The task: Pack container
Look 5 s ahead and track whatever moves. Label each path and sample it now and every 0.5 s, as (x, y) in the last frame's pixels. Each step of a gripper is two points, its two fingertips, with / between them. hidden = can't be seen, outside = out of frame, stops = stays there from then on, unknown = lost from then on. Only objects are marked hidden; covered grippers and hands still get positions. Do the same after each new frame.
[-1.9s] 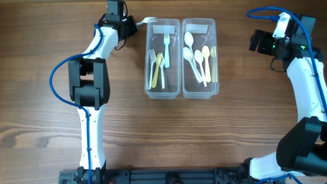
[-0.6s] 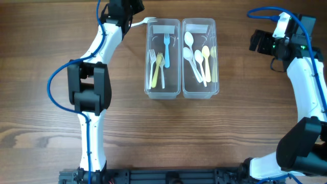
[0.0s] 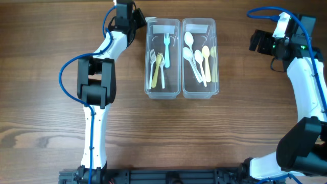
white plastic fork: (139, 23) (134, 26) hidden (144, 35) stops
clear container of forks: (163, 58) (163, 58) (163, 58) (163, 58) (163, 58) (163, 58) (164, 58) (165, 59) (170, 60) stops
clear container of spoons: (200, 58) (200, 58) (200, 58) (200, 58) (200, 58) (200, 58) (201, 58) (202, 59) (206, 60) stops
robot's left gripper: (141, 13)/(141, 13) (141, 19)/(141, 19) (140, 28)/(140, 28) (139, 42)/(139, 42) (130, 38)/(137, 34) (140, 29)/(148, 25) (138, 26)/(145, 21) (142, 27)/(148, 24) (147, 29)/(155, 25) (141, 29)/(149, 26) (140, 29)/(148, 27)

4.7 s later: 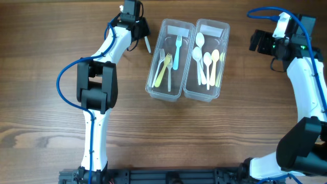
white plastic fork: (145, 35) (145, 35) (145, 35) (145, 35) (143, 36) (138, 41) stops
robot's left gripper: (139, 29)/(147, 26) (143, 30)/(151, 27) (143, 31)/(151, 29) (144, 30)/(146, 30) (142, 31)/(142, 31) (135, 40)/(135, 40) (127, 34)/(134, 32) (126, 24)/(139, 19) (130, 33)/(141, 29) (129, 37)/(140, 33) (132, 36)/(135, 35)

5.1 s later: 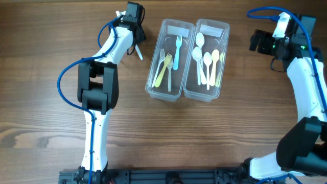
white plastic fork: (135, 42) (127, 42) (127, 29) hidden (165, 54) (166, 56) stops
robot's left gripper: (133, 36)/(134, 36) (125, 34)/(125, 34) (138, 19)/(138, 19) (167, 42)/(168, 42) (170, 47)/(171, 47) (161, 43)/(183, 47) (115, 29)/(141, 23) (90, 29)/(116, 19) stops
robot's right gripper: (252, 38)/(277, 43) (252, 38)/(277, 43) (252, 38)/(277, 43) (252, 38)/(277, 43) (252, 38)/(277, 43) (252, 38)/(277, 43) (252, 38)/(277, 43) (252, 38)/(277, 43) (255, 27)/(284, 30) (278, 49)/(324, 45) (259, 82)/(299, 77)

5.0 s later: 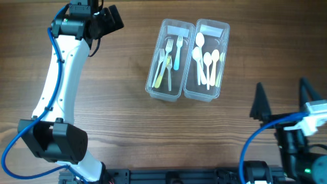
robot's left gripper: (90, 29)/(116, 19) (90, 29)/(116, 19) (90, 29)/(116, 19) (90, 29)/(116, 19) (90, 29)/(116, 19) (95, 23)/(125, 14) (31, 64)/(69, 57) (57, 102)/(87, 97) (78, 106)/(104, 101) (83, 105)/(107, 99) (82, 103)/(107, 99)
robot's right gripper: (259, 82)/(299, 77) (236, 91)/(266, 87) (230, 94)/(260, 89) (226, 97)/(255, 90) stops

